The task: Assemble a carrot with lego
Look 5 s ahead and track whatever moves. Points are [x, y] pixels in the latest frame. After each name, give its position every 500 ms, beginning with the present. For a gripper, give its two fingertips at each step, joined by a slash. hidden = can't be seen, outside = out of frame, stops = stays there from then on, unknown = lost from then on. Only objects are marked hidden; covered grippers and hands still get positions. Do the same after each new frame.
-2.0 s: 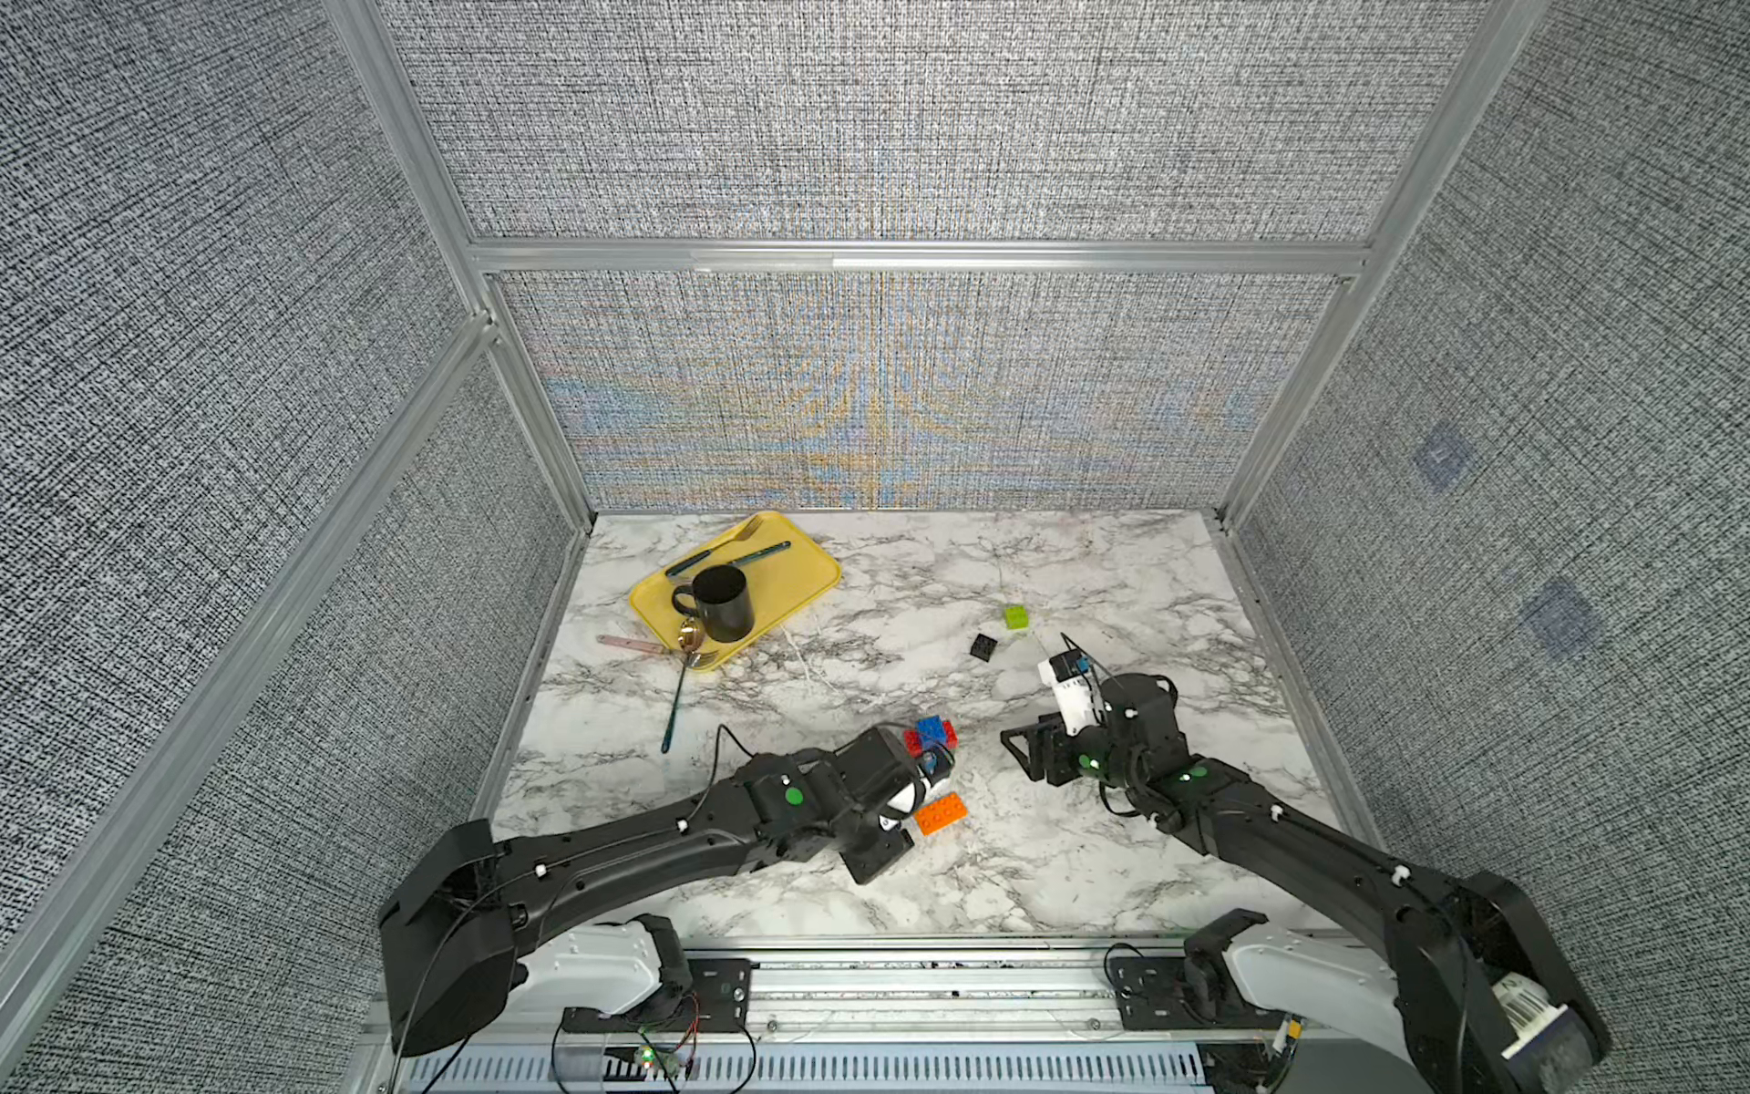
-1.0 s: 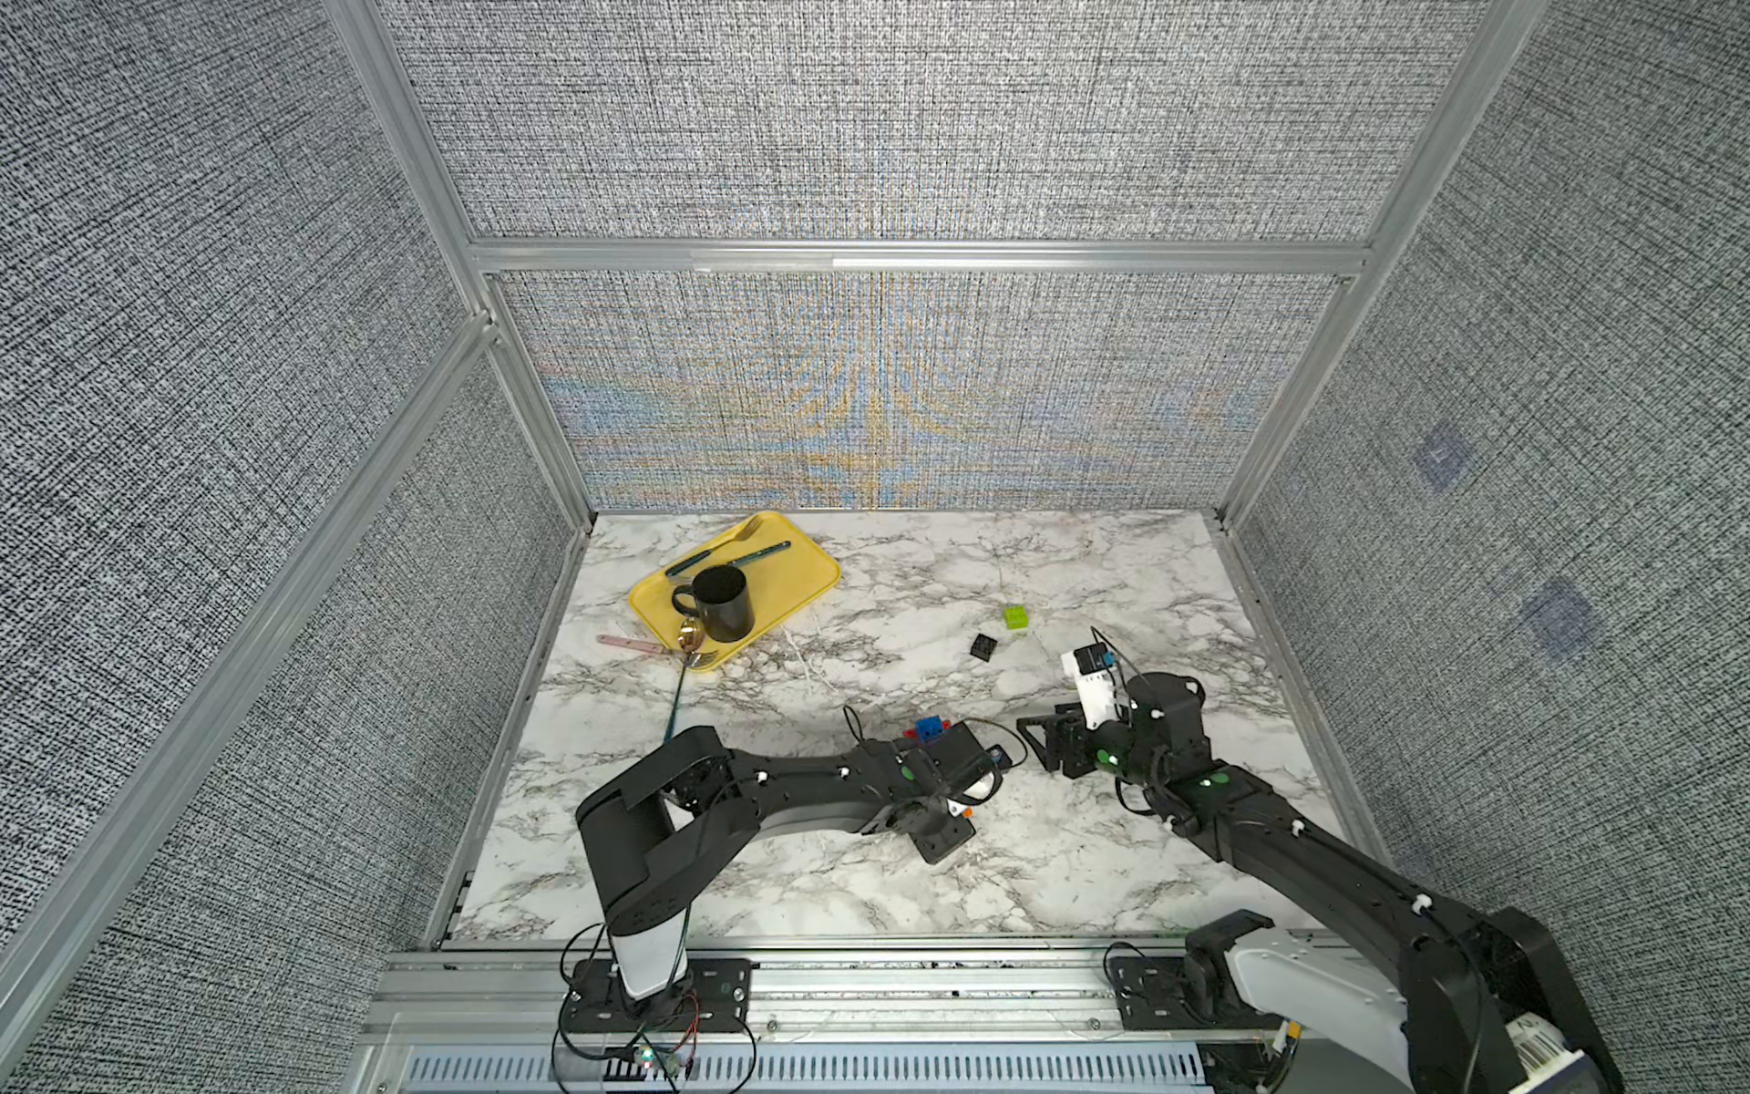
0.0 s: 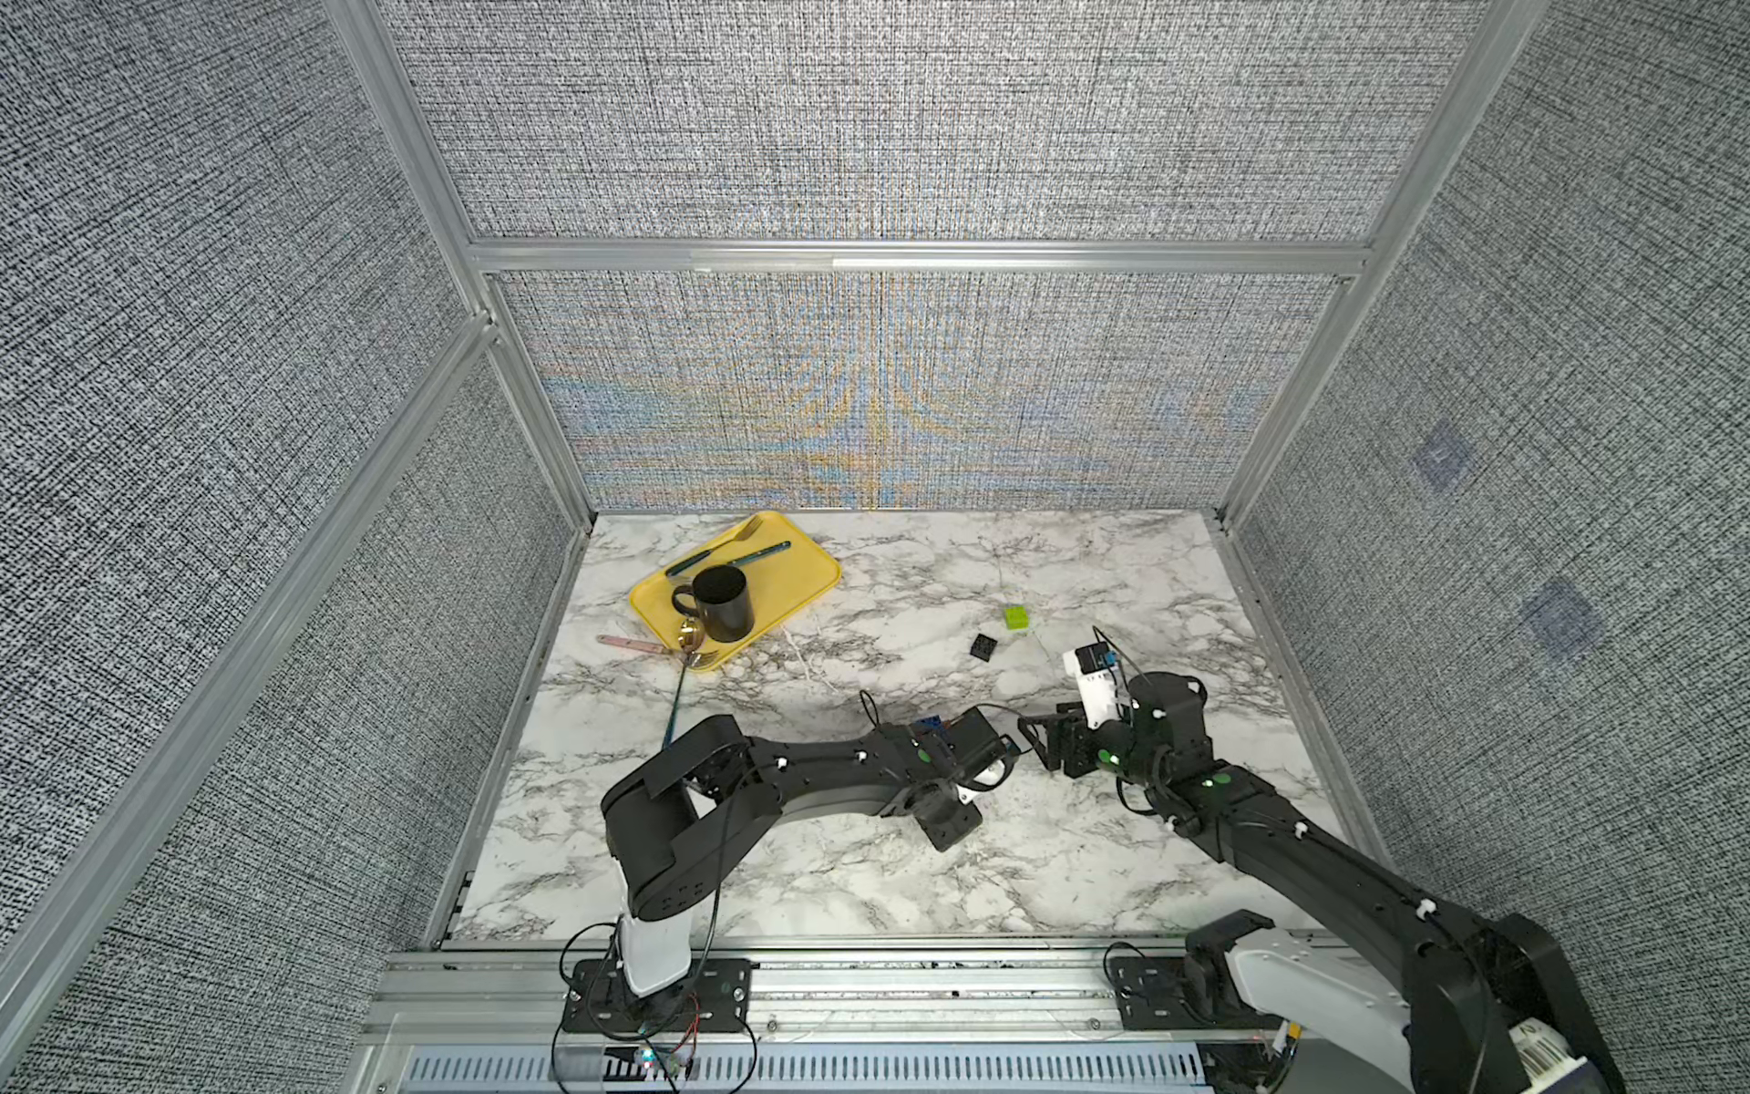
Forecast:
robot's left gripper: [941, 808]/[958, 834] [943, 800]/[954, 819] [928, 708]/[939, 729] stops

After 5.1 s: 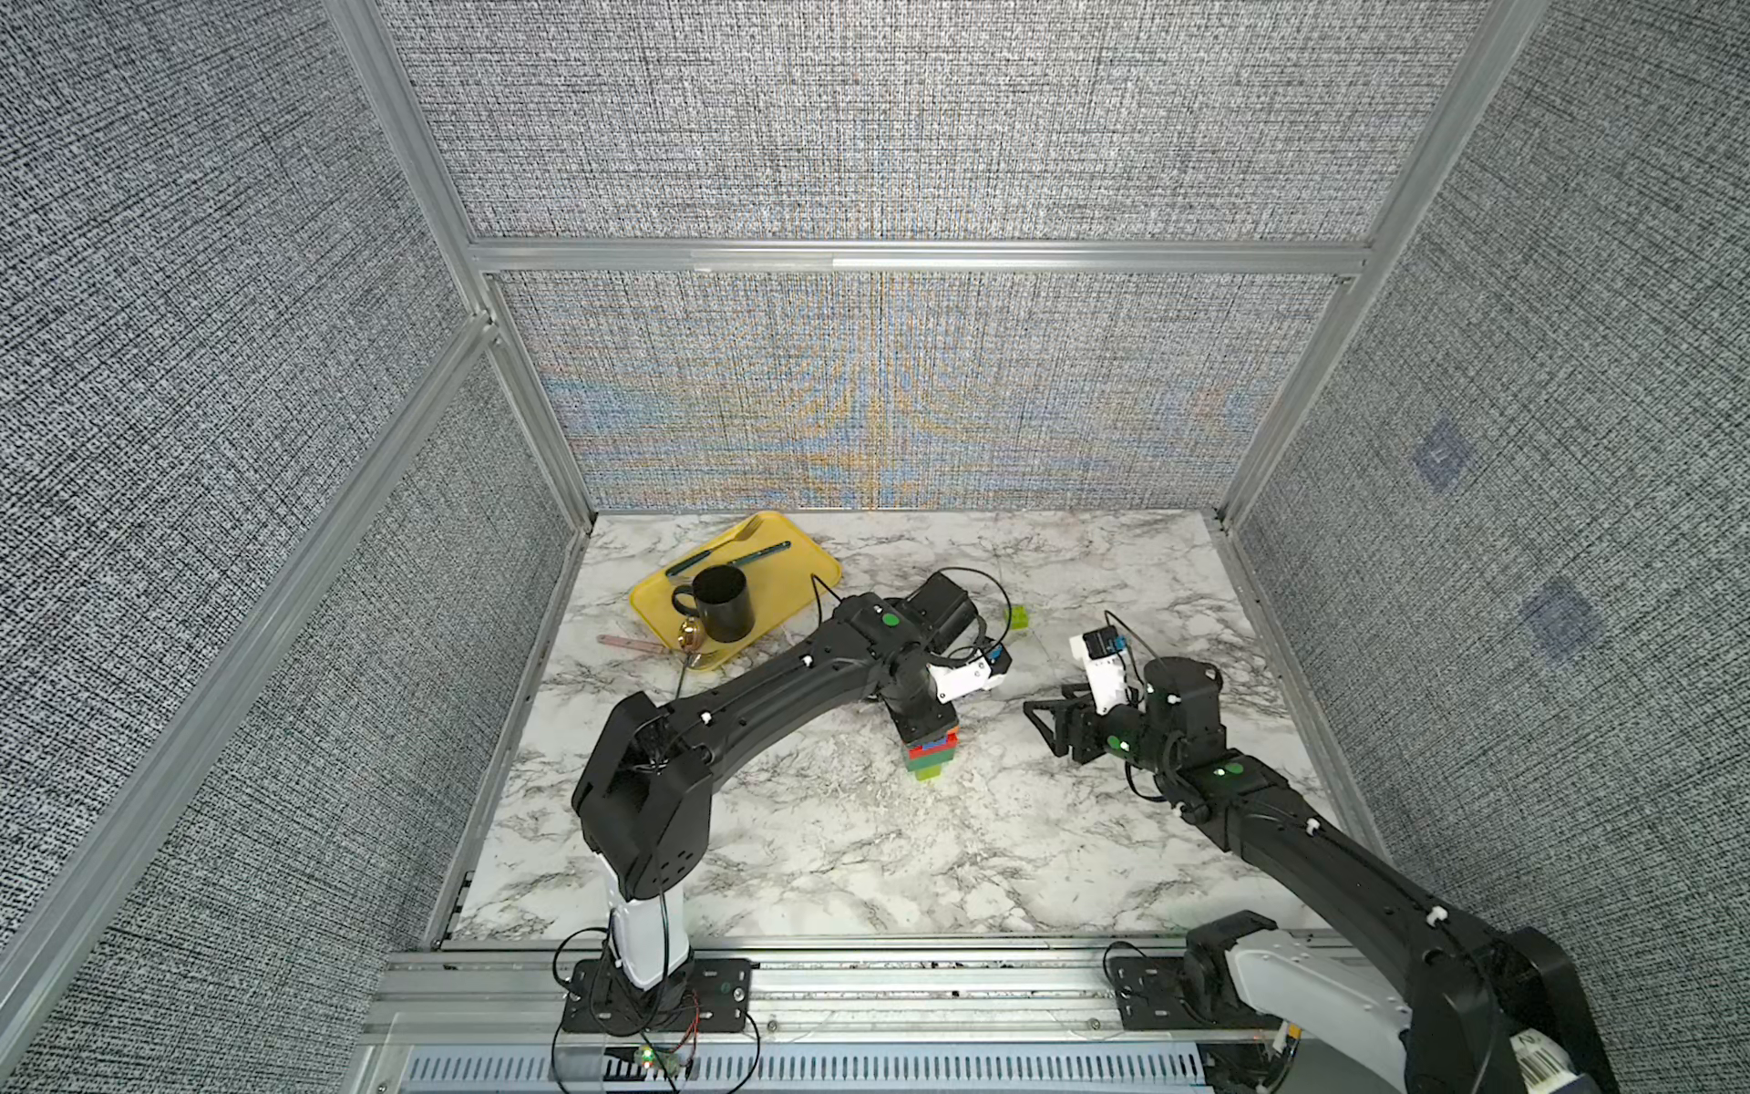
robot's left gripper: [929, 716]/[939, 736] [931, 716]/[940, 736] [927, 719]/[937, 739] [926, 721]/[937, 740] [928, 722]/[937, 742] [926, 723]/[936, 743] [925, 718]/[933, 738] [919, 713]/[930, 742] [922, 703]/[935, 735] [907, 640]/[932, 670] [881, 627]/[910, 654]
robot's right gripper: [1025, 706]/[1060, 692] [1025, 706]/[1060, 692] [1025, 706]/[1060, 692] [1024, 706]/[1060, 692] [1023, 704]/[1060, 690] [1023, 704]/[1059, 690] [1022, 705]/[1058, 691] [1019, 706]/[1055, 693] [1006, 693]/[1042, 681] [983, 656]/[1018, 651] [969, 648]/[1001, 641]

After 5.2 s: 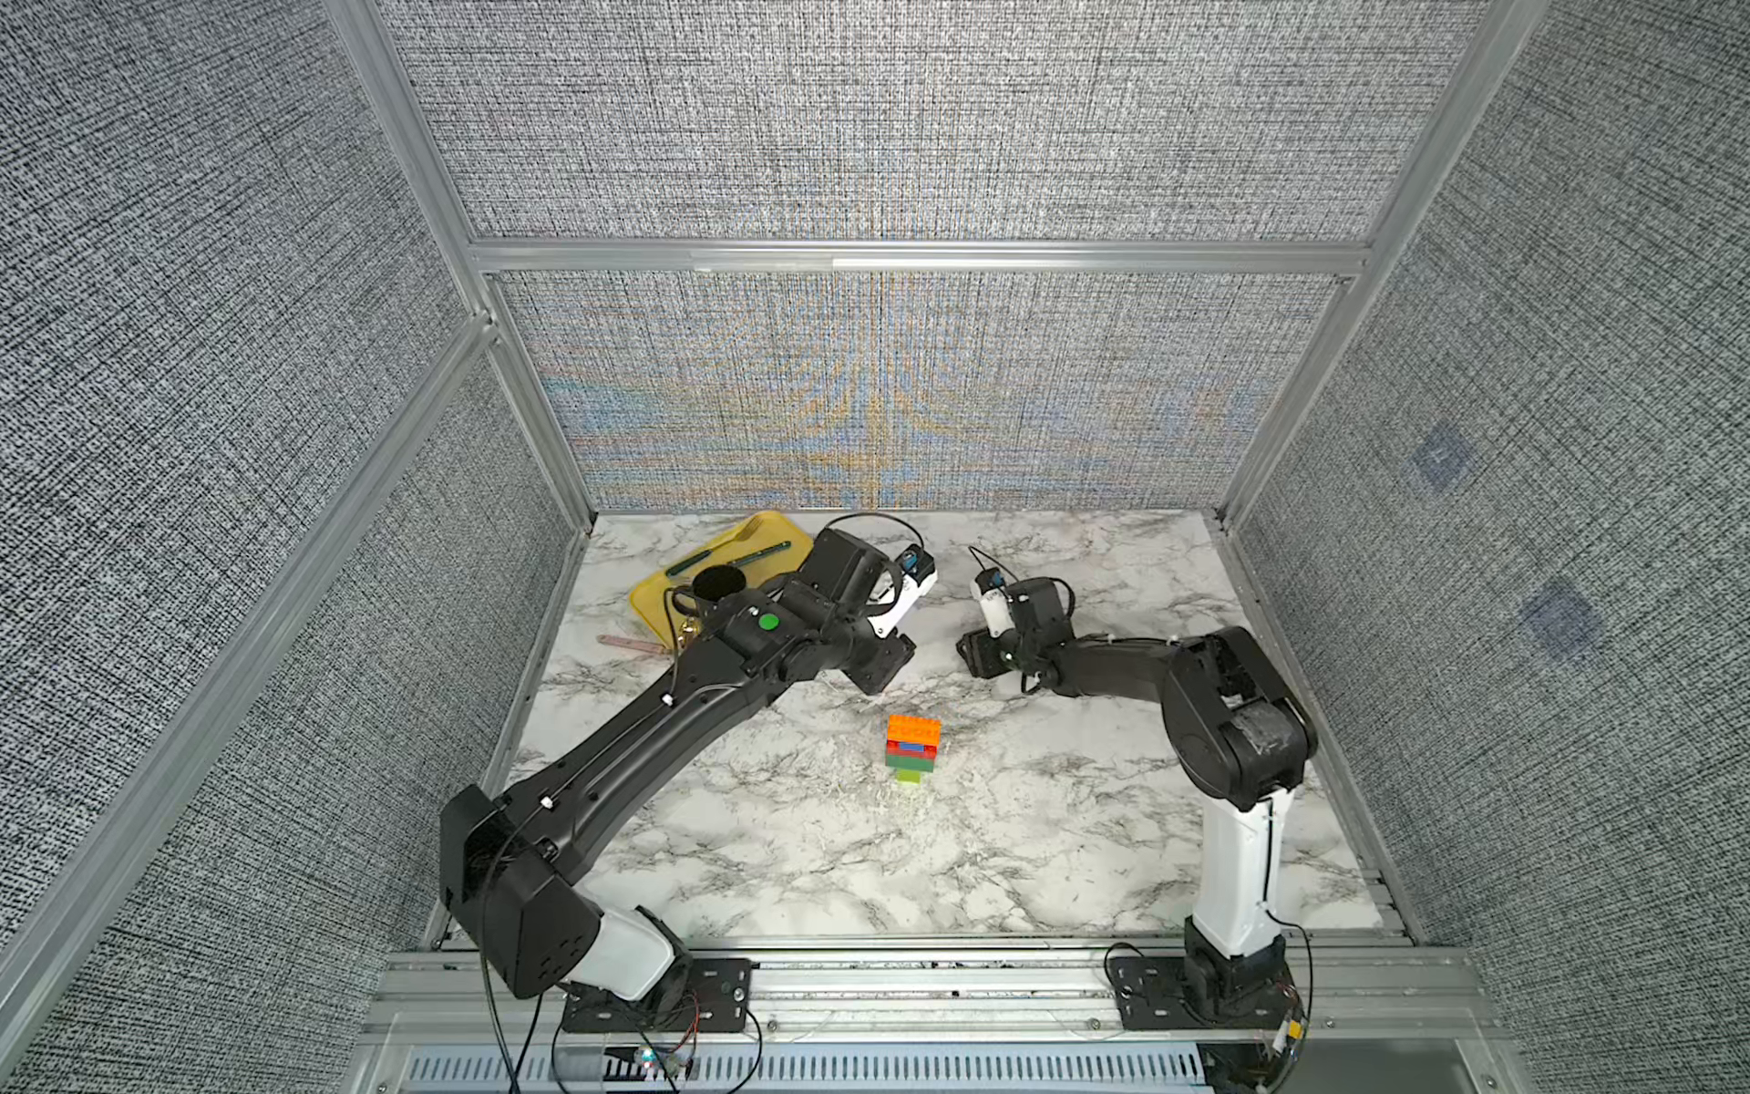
robot's left gripper: [880, 628]/[909, 654] [877, 624]/[907, 651] [872, 629]/[902, 655] [819, 679]/[871, 700] [849, 710]/[893, 711] [874, 723]/[905, 721] stops
robot's right gripper: [959, 648]/[990, 638] [963, 661]/[986, 652] [975, 665]/[988, 660] [980, 677]/[993, 665] [943, 725]/[947, 704] [937, 732]/[939, 711] stops

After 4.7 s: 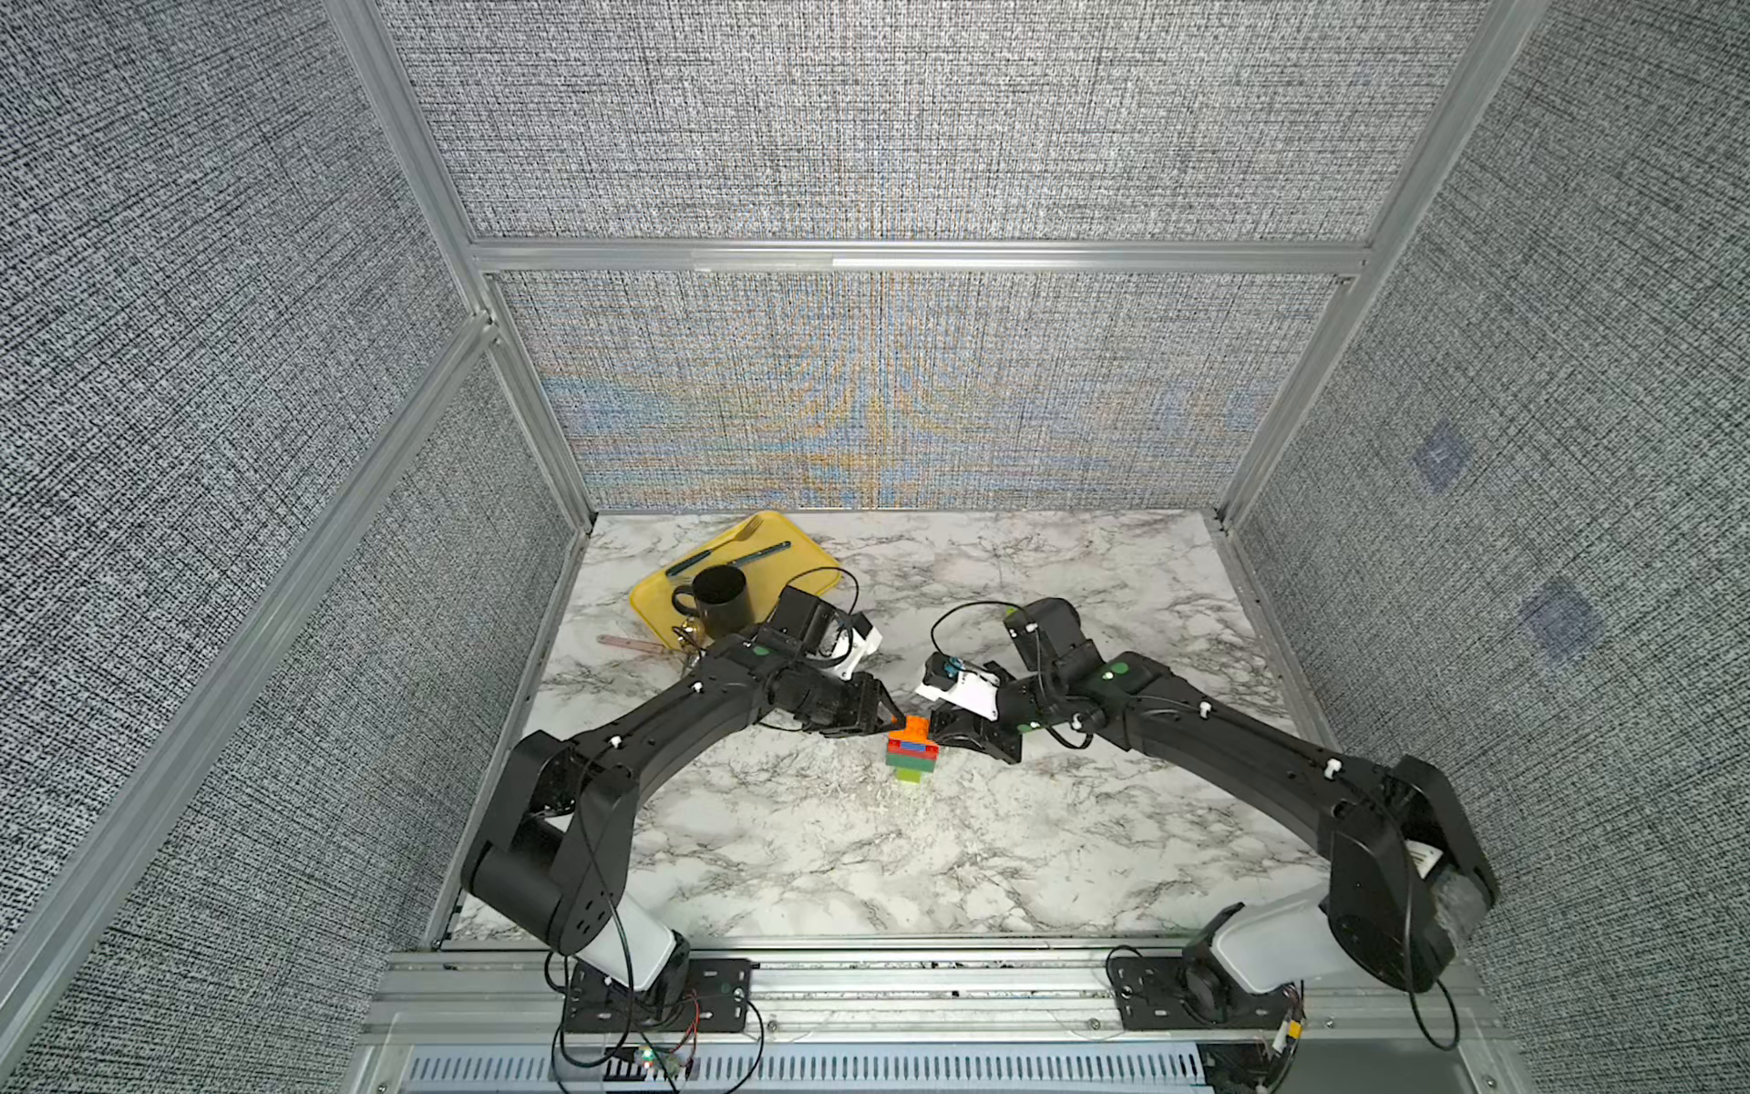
small lime green lego brick: [1017, 615] [1017, 615] [1017, 615] [1017, 615] hidden hidden hidden hidden hidden [891, 654] [891, 654]
robot's left gripper: [881, 727]/[903, 725] [882, 727]/[903, 725] [882, 726]/[902, 725] [879, 726]/[903, 724] [874, 717]/[908, 715] [856, 665]/[896, 666] [852, 648]/[893, 649] [852, 648]/[893, 650] [775, 666]/[821, 662] [784, 676]/[830, 677] [840, 657]/[882, 669]
robot's right gripper: [939, 738]/[941, 718] [939, 739]/[942, 719] [939, 740]/[942, 720] [939, 740]/[944, 715] [957, 720]/[970, 681] [1009, 618]/[1051, 610] [1004, 610]/[1041, 607] [999, 612]/[1015, 611] [891, 649]/[901, 638] [916, 621]/[933, 603] [956, 609]/[976, 599]

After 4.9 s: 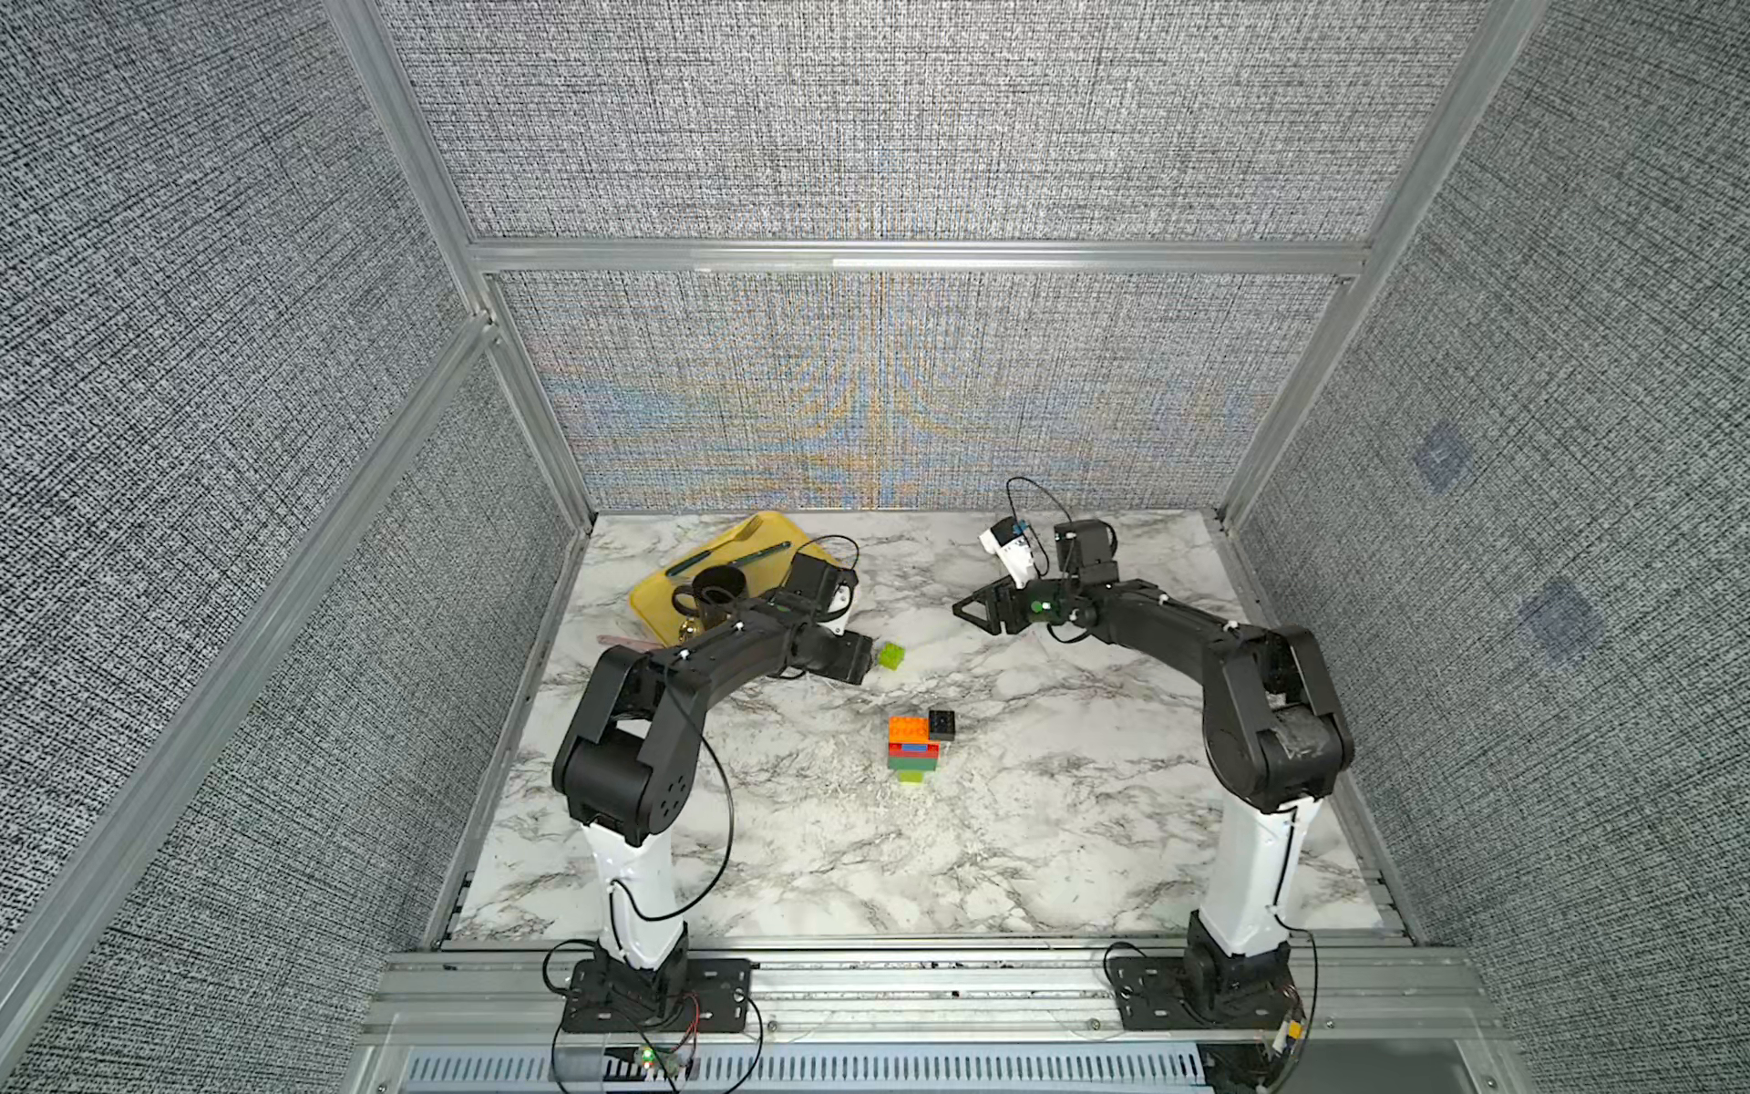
small lime green lego brick: [891, 654] hidden hidden hidden hidden hidden hidden [837, 626] [855, 677] [880, 711] [891, 716]
robot's left gripper: [830, 654]/[871, 664] [864, 651]/[904, 665] [866, 660]/[886, 667] [838, 687]/[866, 698] [841, 684]/[865, 693] [842, 688]/[863, 696] [841, 695]/[859, 703] [825, 637]/[846, 645] [841, 665]/[856, 684] [879, 709]/[883, 733] [891, 708]/[891, 731]
robot's right gripper: [954, 608]/[975, 597] [958, 616]/[980, 607] [960, 620]/[982, 610] [958, 628]/[980, 619] [958, 631]/[980, 622] [959, 632]/[980, 622] [968, 633]/[991, 623] [1003, 632]/[1033, 623] [987, 675]/[1010, 654] [955, 715]/[971, 702] [939, 717]/[952, 706]

